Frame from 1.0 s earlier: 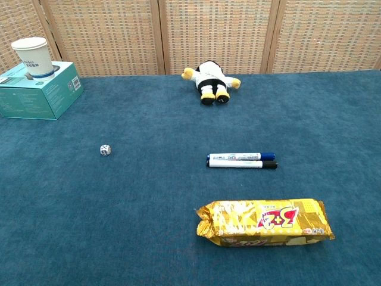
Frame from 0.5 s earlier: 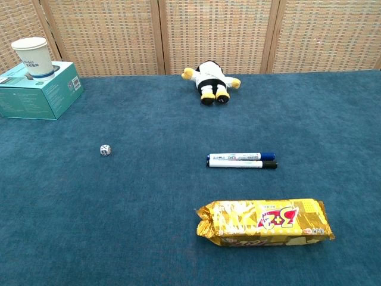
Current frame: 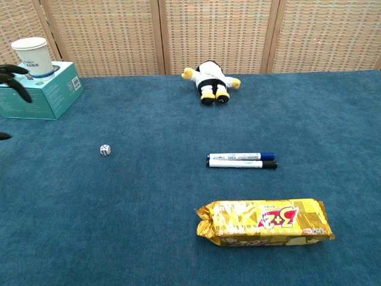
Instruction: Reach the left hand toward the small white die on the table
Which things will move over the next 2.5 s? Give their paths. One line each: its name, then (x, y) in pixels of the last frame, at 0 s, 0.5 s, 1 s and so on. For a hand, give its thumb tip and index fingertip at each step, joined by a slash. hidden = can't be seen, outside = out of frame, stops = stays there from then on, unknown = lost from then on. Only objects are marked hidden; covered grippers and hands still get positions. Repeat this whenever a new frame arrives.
small white die: (105, 150) (105, 150) (105, 150) (105, 150) (101, 138) (87, 77)
left robot hand: (11, 136)/(30, 101) (87, 139)/(98, 123) (100, 149)/(109, 138) (103, 153)/(108, 145) (101, 141)/(103, 133) (87, 80)/(90, 70)

